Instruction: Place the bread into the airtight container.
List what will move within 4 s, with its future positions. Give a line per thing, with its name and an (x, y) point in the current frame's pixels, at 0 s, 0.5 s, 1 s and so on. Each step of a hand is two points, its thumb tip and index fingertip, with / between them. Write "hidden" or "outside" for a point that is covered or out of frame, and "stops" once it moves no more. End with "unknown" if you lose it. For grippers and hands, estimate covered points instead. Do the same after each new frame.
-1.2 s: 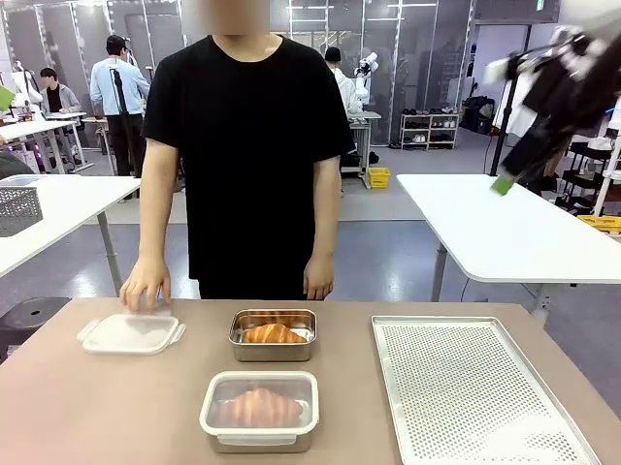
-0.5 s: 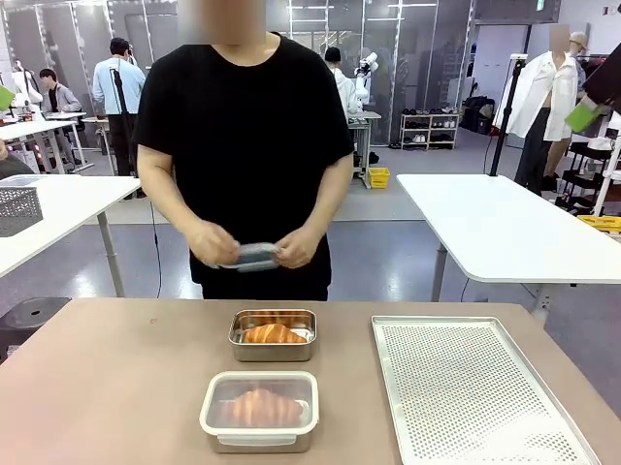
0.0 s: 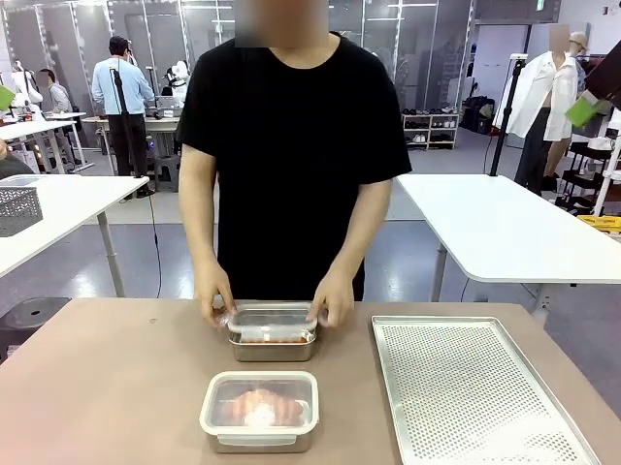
clear plastic lid: (273, 315) (273, 323) stops
human hand on the left: (234, 313)/(218, 325) (236, 317)/(219, 334) (258, 305)/(252, 331) (275, 296)/(266, 332) (259, 315)/(245, 349) (224, 285)/(221, 315) (236, 282)/(234, 291) (235, 294)/(227, 299) (263, 290)/(257, 298)
human hand on the right: (310, 318)/(324, 325) (308, 327)/(320, 338) (289, 306)/(286, 327) (280, 296)/(268, 325) (288, 323)/(285, 342) (369, 271)/(374, 288) (375, 277)/(384, 284) (354, 285)/(360, 294) (335, 299)/(343, 302)

